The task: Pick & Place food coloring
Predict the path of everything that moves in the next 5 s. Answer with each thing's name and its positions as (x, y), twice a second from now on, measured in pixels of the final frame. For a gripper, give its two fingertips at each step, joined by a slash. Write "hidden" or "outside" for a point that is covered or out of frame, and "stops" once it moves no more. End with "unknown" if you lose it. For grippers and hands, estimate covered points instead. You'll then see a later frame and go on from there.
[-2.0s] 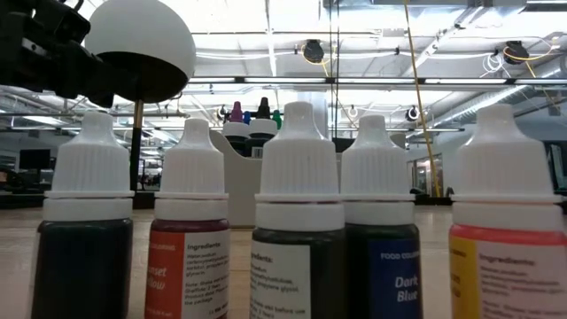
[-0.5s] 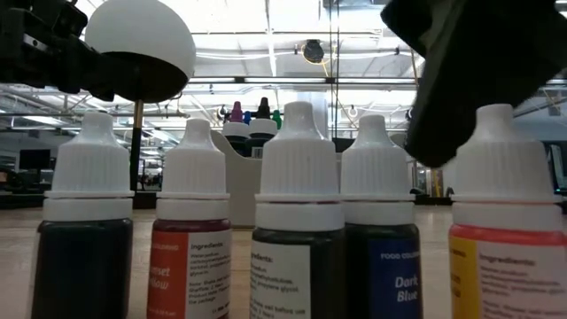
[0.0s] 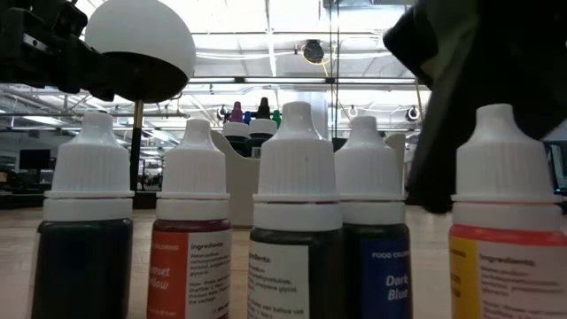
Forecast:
pink bottle with yellow label: (506, 229) (506, 229) (500, 228) (468, 131) hidden (382, 1) (376, 28) (370, 55) (364, 82) (355, 106) (345, 130)
robot's right gripper: (564, 196)/(432, 190) (557, 213)/(435, 201) (484, 207)/(429, 201) (446, 112)/(424, 119) outside outside (417, 39)/(414, 43) (406, 76)/(404, 79) (359, 74)/(357, 78) (334, 119)/(333, 120) (339, 124)/(337, 125)

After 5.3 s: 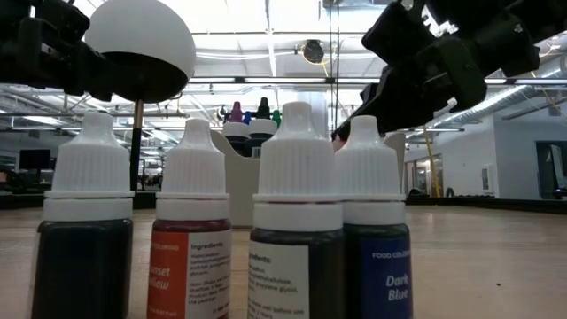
robot's right gripper: (338, 136)/(336, 137) (322, 155)/(321, 155) (329, 160)/(328, 160) (326, 155)/(325, 154) (328, 153)/(327, 152) (328, 156)/(327, 155) (328, 160)/(327, 159) (327, 156)/(326, 155) (365, 58)/(364, 59) (419, 50)/(419, 50) (423, 64)/(423, 64)

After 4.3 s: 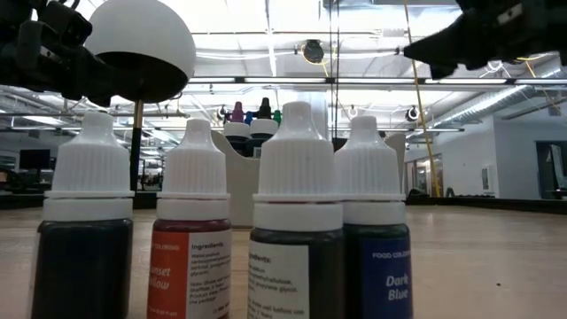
robot's left gripper: (145, 83)/(144, 82) (145, 82)/(145, 82) (155, 24)/(155, 24) (127, 3)/(126, 2) outside outside outside outside outside outside outside
robot's right gripper: (405, 50)/(405, 50) (420, 63)/(420, 63) stops

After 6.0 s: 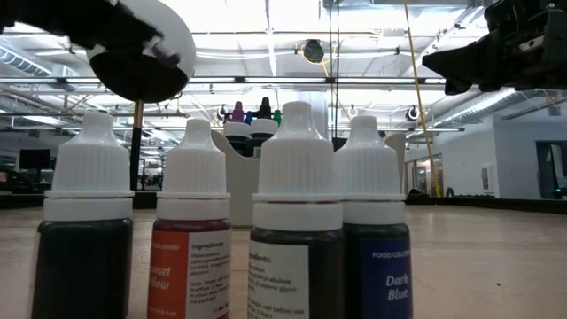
purple food coloring bottle: (162, 50) (273, 52) (338, 118) hidden hidden hidden hidden hidden hidden hidden hidden
robot's left gripper: (162, 36)/(157, 32) (276, 23)/(274, 20) (360, 108)/(360, 107) (352, 145)/(353, 145) (343, 175)/(344, 177) (339, 185)/(340, 189) (329, 89)/(330, 83) outside (156, 38)/(156, 38) (146, 86)/(145, 86) (147, 86)/(146, 85)
robot's right gripper: (424, 65)/(424, 65) (424, 67)/(424, 67) (424, 68)/(424, 68) (424, 71)/(424, 71) (424, 71)/(424, 71) (424, 71)/(424, 71) (424, 70)/(424, 70) (424, 70)/(424, 70) (424, 64)/(424, 64) (420, 76)/(420, 76) (401, 64)/(401, 64)

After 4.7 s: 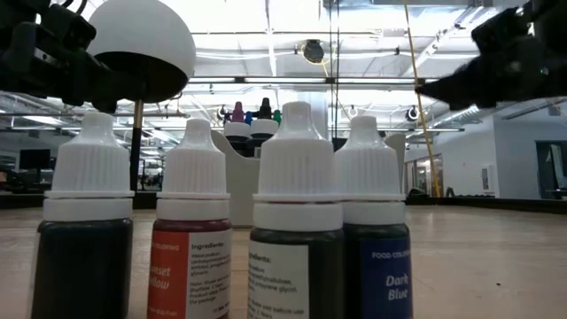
dark blue food coloring bottle: (369, 230) (369, 230) (369, 230) (369, 230) (370, 230) (371, 230) (372, 230) (370, 230) (359, 209) (335, 111) (357, 91)
robot's left gripper: (147, 86)/(146, 85) (147, 86)/(146, 85) (148, 81)/(147, 80) stops
robot's right gripper: (415, 89)/(415, 89) (376, 36)/(376, 36) outside (348, 37)/(345, 39) outside/(295, 22) (365, 127)/(298, 134) (389, 178)/(329, 177) (378, 175)/(333, 174) (357, 168)/(339, 168) (328, 92)/(315, 95) outside

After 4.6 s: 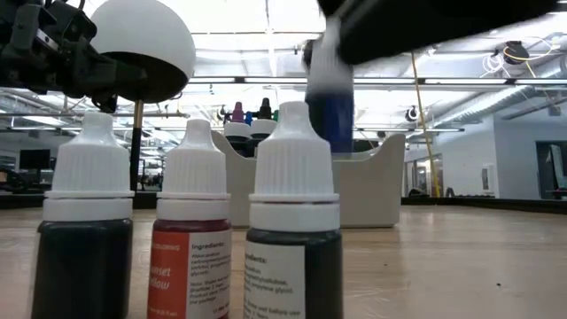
dark blue food coloring bottle: (330, 91) (364, 91) (397, 90) (376, 108) (325, 127) (324, 130) (324, 134) (323, 136) hidden hidden hidden
robot's right gripper: (335, 60)/(324, 64) outside (401, 75)/(398, 78) (377, 69)/(375, 71) (327, 115)/(326, 116) (341, 139)/(339, 140) (330, 139)/(328, 140) (329, 131)/(329, 132) (334, 158)/(333, 158) (331, 161)/(331, 160) (333, 147)/(333, 147)

